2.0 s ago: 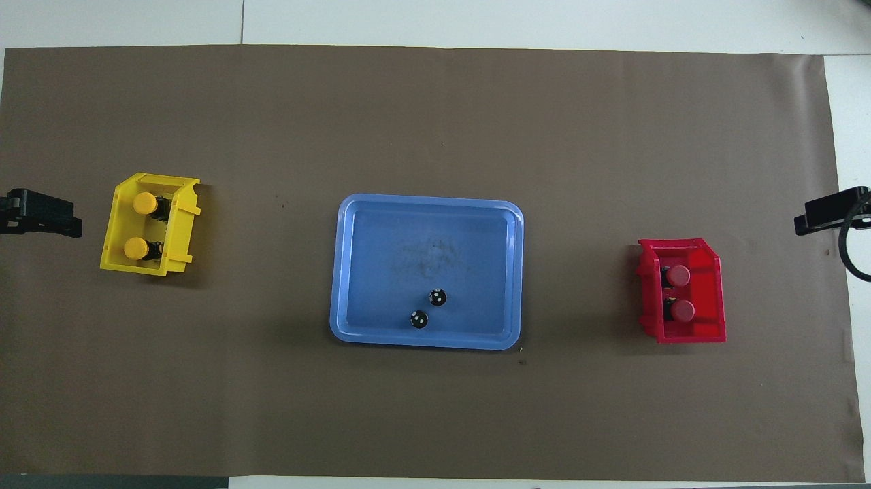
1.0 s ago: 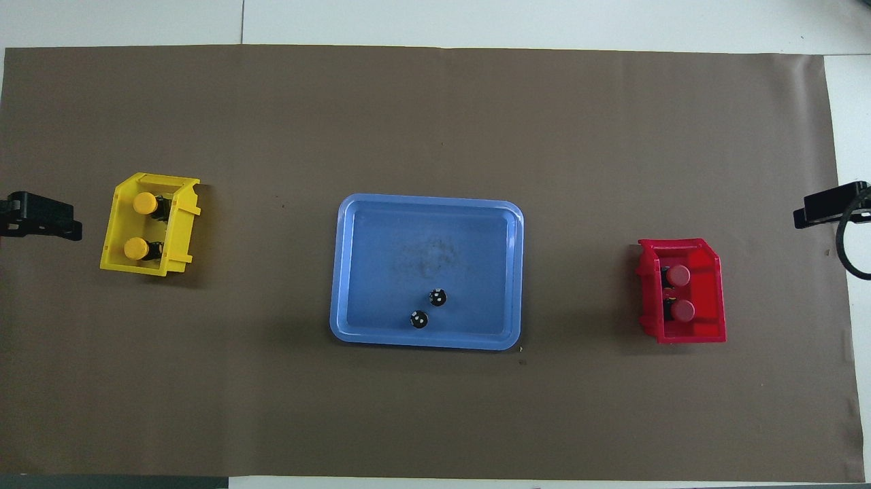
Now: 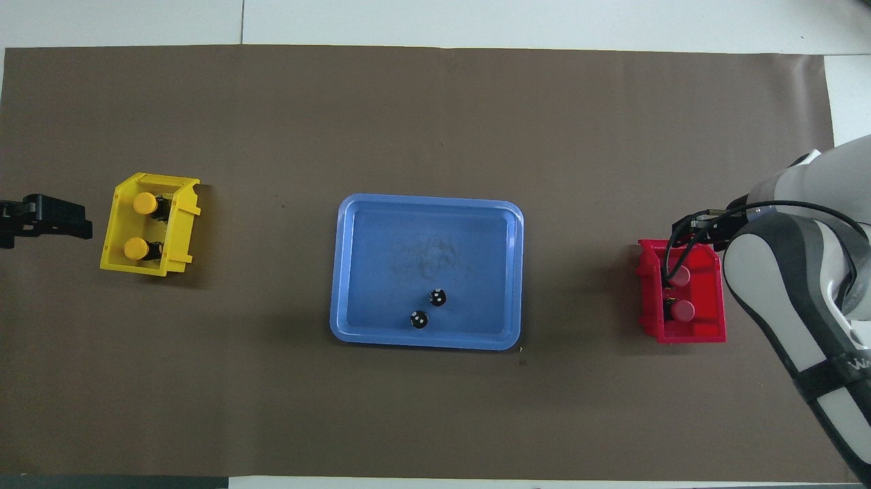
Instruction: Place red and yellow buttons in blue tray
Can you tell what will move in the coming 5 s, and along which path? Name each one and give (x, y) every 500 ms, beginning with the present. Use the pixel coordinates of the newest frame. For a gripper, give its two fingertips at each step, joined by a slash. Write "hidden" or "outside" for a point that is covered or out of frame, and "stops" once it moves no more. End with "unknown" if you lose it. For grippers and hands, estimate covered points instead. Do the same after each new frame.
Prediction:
yellow button: (151, 205) (151, 205) (151, 205) (151, 205) (151, 205) (151, 205) (151, 205) (146, 208) (103, 193) (84, 187) (84, 188)
red button: (676, 276) (676, 276) (676, 276) (676, 276) (676, 276) (676, 276) (684, 272) (701, 233) (527, 233) hidden hidden
robot's left gripper: (82, 229)/(8, 239) (120, 211)/(60, 220) (142, 196)/(94, 206) (146, 188)/(105, 197) (156, 187)/(118, 195) (158, 190)/(120, 198) (158, 197)/(126, 204) (149, 200)/(128, 205) (86, 174)/(60, 180) stops
robot's right gripper: (715, 244)/(676, 240) (703, 258)/(668, 258) (700, 264)/(666, 264) (697, 268)/(664, 269) (696, 272)/(663, 272) (690, 274)/(666, 275) (699, 272)/(676, 273) (722, 232)/(696, 234) (539, 212)/(512, 210) (456, 234)/(432, 233) (445, 245)/(422, 244)

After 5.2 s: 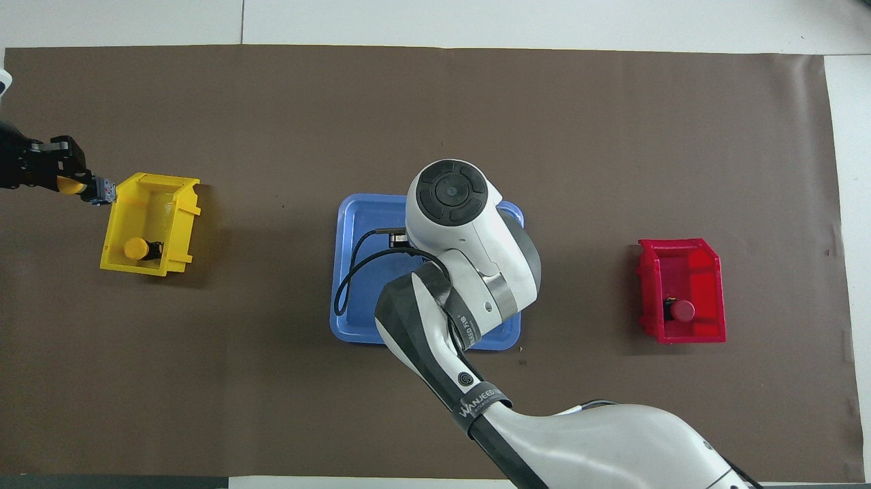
yellow button: (84, 189) (167, 202) (250, 215) (329, 229) (379, 249) (393, 257) hidden hidden (392, 251) stops
red button: (679, 310) (679, 310) (679, 310) (679, 310) (679, 310) (679, 310) (679, 310) (679, 310) (679, 310) (684, 310) (691, 296)
robot's left gripper: (82, 176)/(56, 182) (85, 178)/(59, 184) (238, 188)/(213, 195) (333, 217)/(310, 224) (378, 236)/(357, 243) (399, 248)/(378, 255) (400, 244)/(379, 251) (403, 239)/(376, 248) (379, 208)/(329, 228) (248, 196)/(185, 203) (79, 185)/(11, 195)
robot's right gripper: (444, 250)/(422, 249) (454, 244)/(416, 244) (567, 207)/(523, 204) (689, 275)/(648, 277) (714, 297)/(677, 300) (706, 298)/(672, 301) (703, 297)/(670, 300) (700, 299)/(668, 301) (698, 301)/(668, 303) (692, 303)/(671, 304) (725, 292)/(703, 296)

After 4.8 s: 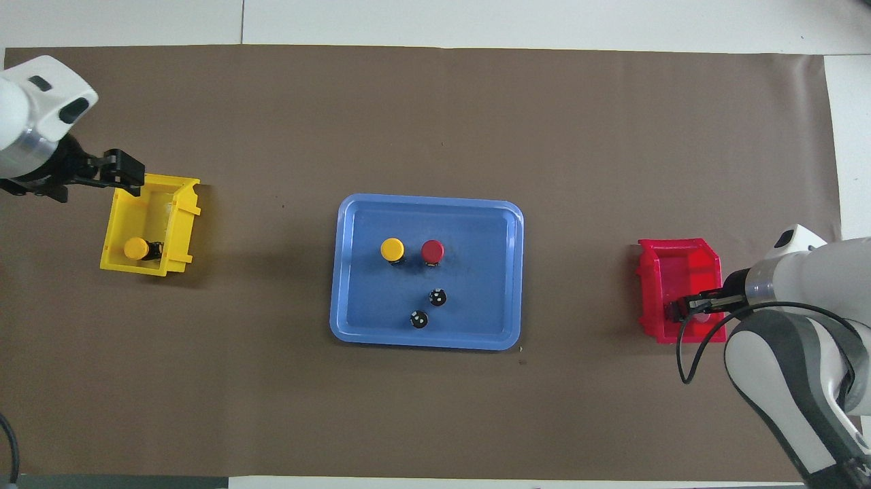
yellow button: (142, 249) (142, 249) (142, 249) (142, 249) (142, 249) (142, 249) (142, 249) (142, 249) (142, 249) (140, 240) (176, 229)
red button: (694, 311) (687, 271) hidden hidden hidden (487, 254) stops
robot's left gripper: (126, 188)/(57, 194) (103, 181)/(38, 190) (114, 187)/(48, 193) (128, 200)/(66, 208) (121, 214)/(78, 223) (141, 225)/(108, 233) (148, 234)/(117, 241) (145, 234)/(113, 242) (148, 240)/(119, 247) (134, 235)/(111, 240) (187, 212)/(161, 221)
robot's right gripper: (705, 300)/(684, 304) (710, 263)/(685, 268) (525, 222)/(501, 224) (504, 235)/(482, 238) (506, 244)/(485, 246) (512, 242)/(477, 246) (588, 202)/(529, 203) (704, 195)/(634, 189) (842, 207)/(765, 201) outside/(820, 220) outside/(810, 217)

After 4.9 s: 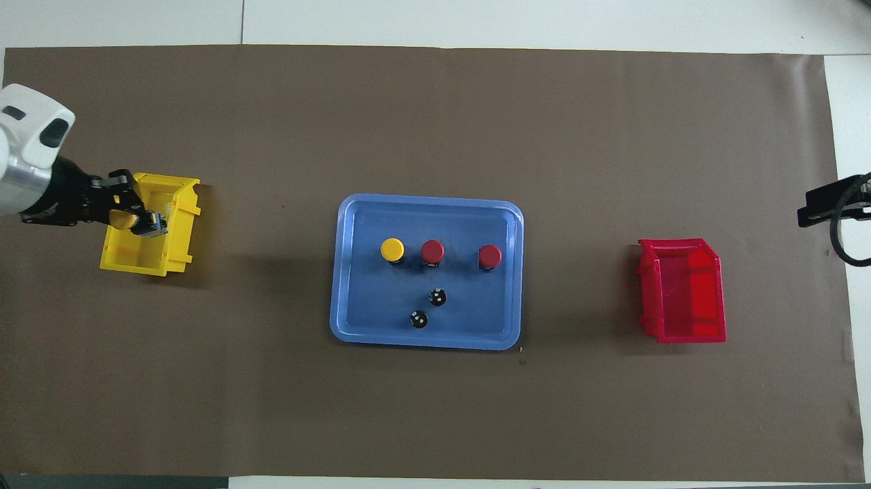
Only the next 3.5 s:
yellow button: (136, 221) (303, 253) (350, 262) (358, 256) stops
robot's left gripper: (134, 208)/(107, 216) (314, 239)/(292, 249) (357, 251)/(336, 261) (361, 245)/(341, 254) (361, 240)/(326, 254) (282, 218)/(224, 231) (112, 226)/(45, 236) (98, 227)/(22, 232)

